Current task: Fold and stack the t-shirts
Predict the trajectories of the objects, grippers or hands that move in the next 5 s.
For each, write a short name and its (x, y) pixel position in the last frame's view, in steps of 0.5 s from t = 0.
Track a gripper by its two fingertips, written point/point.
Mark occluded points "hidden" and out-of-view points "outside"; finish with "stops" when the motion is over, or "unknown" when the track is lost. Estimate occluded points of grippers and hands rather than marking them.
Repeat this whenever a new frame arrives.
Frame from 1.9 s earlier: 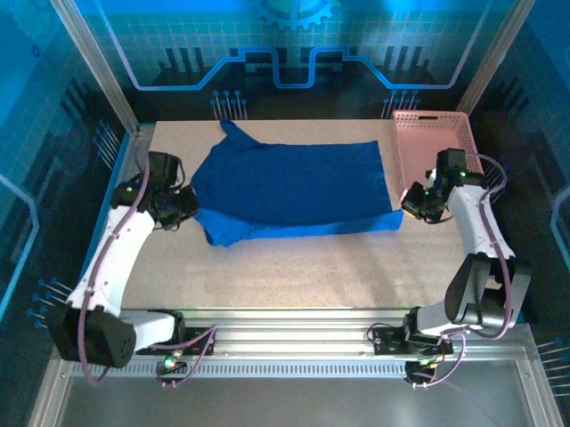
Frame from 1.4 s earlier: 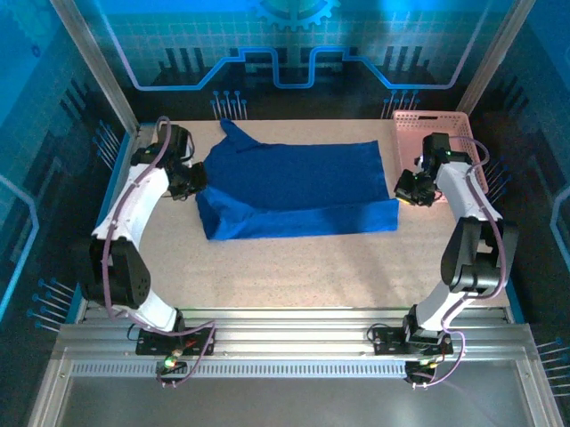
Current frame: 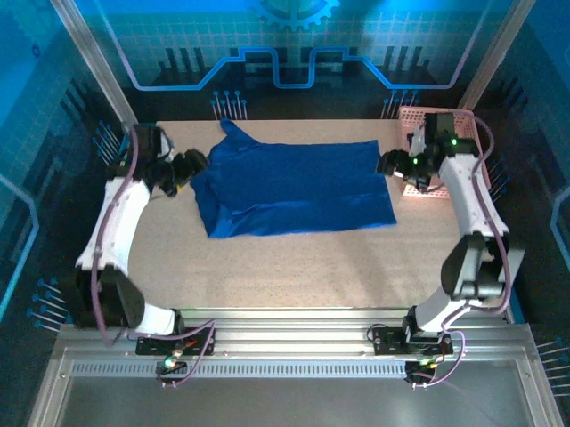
blue t-shirt: (289, 186) (289, 186) (289, 186) (288, 186) (285, 186) (284, 187) (286, 187) (296, 189) (301, 194) (302, 198) (302, 198)
robot's left gripper: (186, 182)/(205, 165) (214, 232)/(230, 222) (218, 229)/(232, 224) (217, 228)/(220, 227) (208, 215)/(208, 215) (205, 216)/(206, 216) (206, 217)/(206, 216) (202, 214)/(203, 214) (196, 226)/(211, 222) (208, 263)/(216, 250) (216, 239)/(218, 228)
robot's right gripper: (380, 171)/(402, 180) (368, 216)/(386, 226) (367, 216)/(384, 226) (374, 220)/(377, 222) (379, 217)/(380, 217) (369, 215)/(383, 223) (368, 223)/(377, 228) (392, 216)/(393, 217) (402, 238)/(402, 238) stops

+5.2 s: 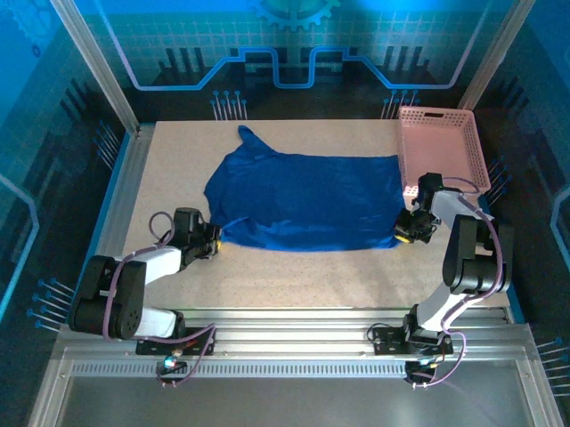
robot's left gripper: (218, 239)/(220, 231) (206, 216)/(206, 216) (190, 237)/(197, 229) (195, 253)/(200, 246) (214, 247)/(217, 242) (198, 237)/(199, 237) (182, 247)/(188, 244) (204, 236)/(221, 231) (218, 239)/(234, 239) (224, 238)/(228, 239) (216, 228)/(217, 228)

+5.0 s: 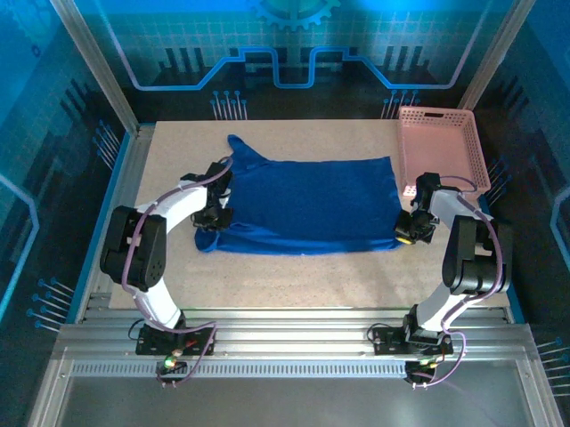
robot's left gripper: (216, 228)/(217, 228) (213, 216)/(216, 217) (203, 211)/(217, 207) (205, 245)/(224, 244) (206, 240)/(221, 240) (203, 226)/(203, 226) (212, 239)/(214, 238) (191, 249)/(208, 244) (234, 212)/(252, 216) (237, 221)/(252, 228) (236, 225)/(244, 229)
robot's right gripper: (402, 239)/(402, 239) (403, 240)/(404, 241) (405, 241)/(406, 241) (404, 241)/(404, 242) (403, 240)/(404, 240) (404, 240)/(405, 241) (408, 241)/(408, 241) (408, 248)/(409, 248) stops

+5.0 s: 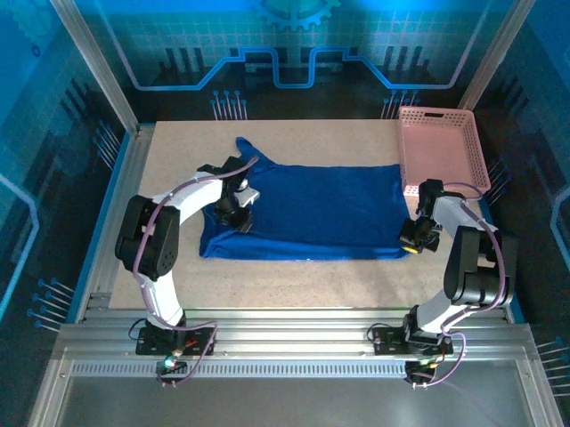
robot's left gripper: (236, 225)/(243, 229) (227, 216)/(227, 216) (213, 211)/(213, 211) (210, 203)/(210, 203) (211, 251)/(211, 251) (203, 263)/(218, 250) (209, 225)/(221, 217) (214, 223)/(223, 218) (218, 222)/(221, 220) (218, 217)/(218, 217) (217, 216)/(219, 215)

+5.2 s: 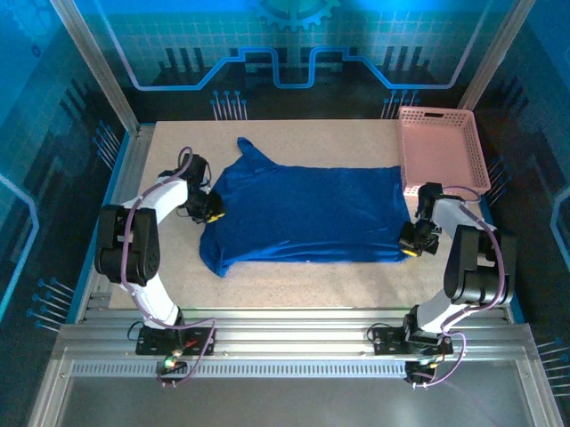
blue t-shirt: (301, 213) (301, 213) (301, 213) (301, 213) (301, 212) (302, 211) (303, 210) (304, 211) (305, 211) (305, 219) (306, 224)
robot's left gripper: (217, 217)/(221, 215) (215, 225)/(223, 221) (215, 238)/(225, 233) (222, 233)/(222, 233) (221, 210)/(221, 210) (219, 196)/(219, 196) (220, 191)/(227, 188) (220, 211)/(237, 200) (220, 257)/(233, 247) (212, 268)/(226, 258) (228, 206)/(242, 194)
robot's right gripper: (408, 252)/(409, 252) (408, 252)/(409, 252) (408, 252)/(409, 252) (408, 252)/(409, 252) (408, 252)/(409, 252) (409, 251)/(409, 252) (410, 247)/(410, 247) (389, 222)/(409, 231) (307, 233)/(326, 234) (309, 251)/(329, 253) (259, 208)/(277, 207)

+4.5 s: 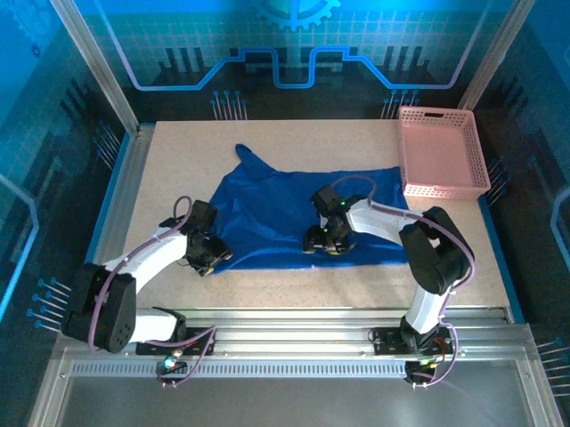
robot's left gripper: (212, 268)/(226, 257) (228, 206)/(242, 194) (211, 227)/(223, 212) (206, 244)/(218, 228) (203, 244)/(217, 228) (222, 228)/(229, 220) (218, 261)/(222, 257) (206, 234)/(216, 222) (206, 245)/(216, 235) (206, 251)/(216, 241) (207, 252)/(215, 245)
robot's right gripper: (309, 251)/(329, 252) (260, 208)/(278, 208) (247, 220)/(257, 220) (240, 244)/(242, 243) (256, 246)/(269, 242) (262, 237)/(271, 236) (259, 258)/(267, 255) (254, 229)/(264, 228) (259, 239)/(270, 239) (262, 240)/(269, 241) (265, 240)/(265, 240)

